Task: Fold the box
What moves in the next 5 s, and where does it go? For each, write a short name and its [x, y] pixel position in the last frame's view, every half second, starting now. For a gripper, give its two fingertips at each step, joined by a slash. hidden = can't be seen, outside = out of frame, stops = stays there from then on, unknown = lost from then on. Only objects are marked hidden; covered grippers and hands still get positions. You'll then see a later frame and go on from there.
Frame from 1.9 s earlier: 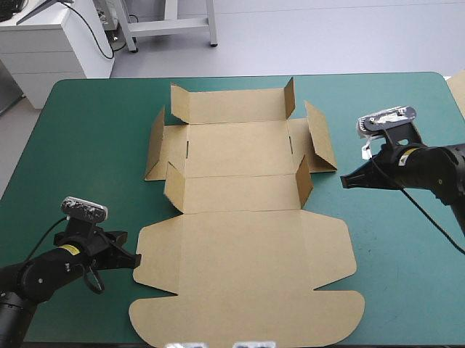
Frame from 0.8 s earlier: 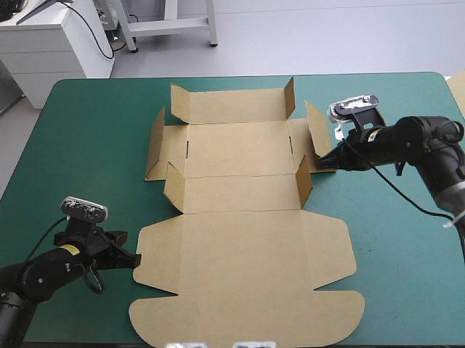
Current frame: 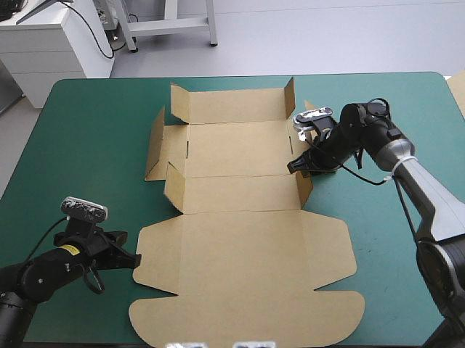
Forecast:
brown cardboard box: [246, 220] [246, 220] [248, 220] [253, 222] [251, 226] [247, 231] [244, 236] stops
left gripper: [124, 234]/[126, 237] [124, 234]/[126, 237] [124, 233]/[126, 236] [124, 234]/[126, 236] [124, 234]/[126, 237] [125, 236]/[127, 239] [125, 237]/[128, 240] [124, 230]/[126, 233] [122, 223]/[125, 225] [126, 180]/[129, 183] [77, 166]/[80, 170]
right gripper: [304, 177]/[320, 173] [300, 183]/[315, 179] [303, 186]/[310, 184] [296, 179]/[300, 176] [273, 166]/[275, 162] [255, 162]/[257, 153] [262, 164]/[267, 150] [325, 152]/[332, 140] [386, 140]/[397, 131] [382, 152]/[393, 144] [381, 154]/[392, 145]

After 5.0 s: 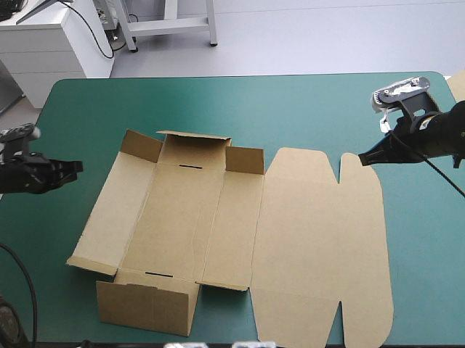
brown cardboard box: [244, 236] [244, 236] [244, 236] [244, 236] [244, 236] [245, 236] [246, 236] [246, 236] [241, 230] [258, 217] [269, 217]
left gripper: [78, 165]/[81, 168] [62, 180]/[65, 187] [63, 195]/[67, 201] [87, 210]/[95, 211] [112, 224]/[123, 222] [121, 229]/[132, 225] [124, 228]/[130, 225] [125, 227]/[128, 225] [124, 204]/[127, 202] [149, 151]/[153, 153] [200, 118]/[202, 122]
right gripper: [381, 154]/[392, 145] [378, 151]/[389, 142] [376, 149]/[387, 140] [377, 149]/[388, 140] [377, 148]/[388, 139] [375, 147]/[386, 139] stops

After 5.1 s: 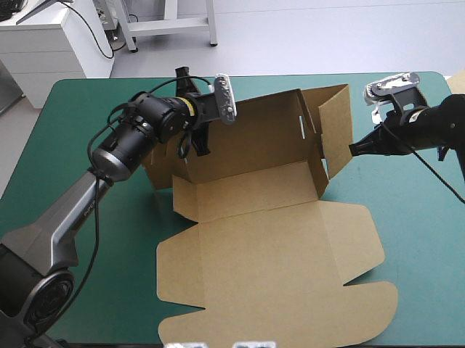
brown cardboard box: [270, 217] [267, 224] [269, 227] [273, 230] [273, 231] [272, 232] [270, 232] [267, 233] [267, 233] [267, 233] [271, 231]
left gripper: [212, 112]/[213, 116] [242, 118]/[242, 122] [247, 127]/[247, 131] [252, 134]/[252, 138] [253, 137]/[253, 141] [252, 138]/[252, 143] stops
right gripper: [373, 146]/[384, 138] [377, 141]/[385, 135] [385, 134]/[392, 129] [379, 124]/[385, 120] [368, 122]/[373, 119] [356, 130]/[361, 127] [348, 143]/[353, 141] [348, 173]/[357, 167] [341, 185]/[354, 174] [326, 185]/[346, 170] [328, 171]/[343, 164]

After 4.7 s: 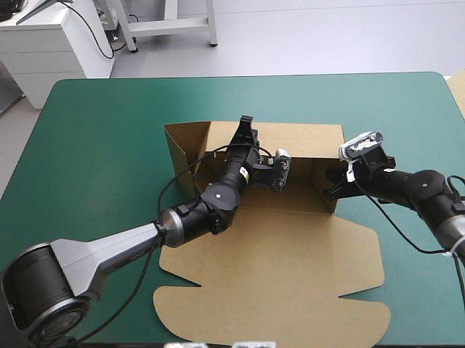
brown cardboard box: [268, 233] [273, 230] [279, 226] [281, 221] [278, 221] [289, 231] [292, 234] [289, 233] [287, 232] [286, 232] [284, 225]
left gripper: [252, 138]/[252, 143] [255, 135]/[253, 149] [261, 135]/[258, 158] [282, 151]/[278, 178] [254, 131]/[253, 172] [139, 100]/[165, 126] [93, 111]/[121, 124] [90, 139]/[106, 146] [91, 154]/[98, 157] [92, 155]/[98, 158] [98, 151]/[103, 155]
right gripper: [326, 174]/[344, 166] [330, 168]/[342, 162] [332, 160]/[338, 157] [326, 151]/[332, 148] [323, 149]/[329, 146] [330, 154]/[336, 151] [329, 155]/[335, 153] [322, 153]/[327, 151] [320, 138]/[333, 135] [316, 144]/[334, 140] [317, 150]/[327, 147]

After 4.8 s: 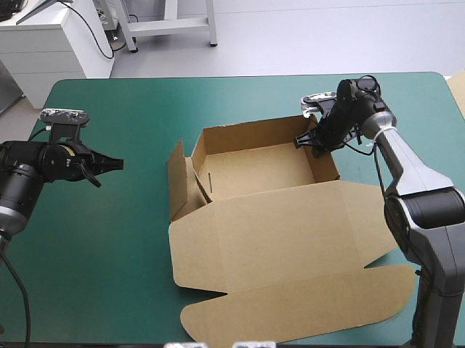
brown cardboard box: [288, 231] [278, 214] [268, 197] [259, 191] [246, 189] [239, 193] [244, 192] [234, 196] [223, 196] [218, 202] [224, 221]
left gripper: [92, 155]/[98, 158] [108, 145]/[112, 149] [124, 134]/[126, 139] [150, 126]/[151, 130] [155, 132]/[155, 135] [154, 134]/[154, 138] [156, 135]/[156, 140] [157, 144]/[157, 149] [144, 140]/[154, 142] [140, 143]/[154, 142] [153, 159]/[163, 159]
right gripper: [316, 157]/[327, 153] [319, 139]/[328, 136] [321, 121]/[330, 119] [315, 113]/[324, 111] [300, 109]/[310, 107] [286, 108]/[294, 106] [287, 107]/[294, 105] [276, 109]/[283, 107] [272, 114]/[279, 113] [271, 125]/[278, 123] [279, 147]/[286, 145]

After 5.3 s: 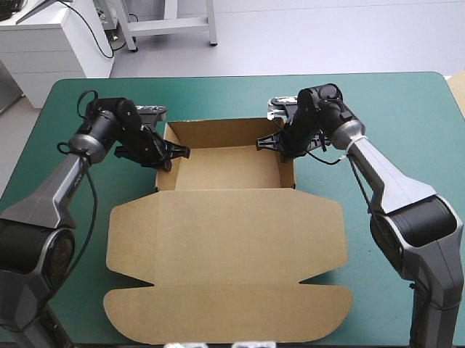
brown cardboard box: [227, 233] [229, 238] [228, 241] [227, 241] [227, 241] [228, 241] [238, 248] [278, 230] [364, 205] [404, 203] [412, 201]
left gripper: [161, 170]/[169, 170] [171, 175]/[178, 174] [169, 171]/[190, 171] [153, 119]/[172, 122] [99, 117]/[116, 121] [84, 194]/[100, 194] [84, 255]/[102, 255] [84, 278]/[101, 278] [83, 286]/[100, 288] stops
right gripper: [283, 161]/[291, 159] [287, 162]/[298, 161] [284, 150]/[304, 149] [290, 129]/[312, 127] [293, 132]/[317, 129] [291, 168]/[315, 166] [290, 176]/[303, 174] [323, 155]/[330, 153] outside outside outside

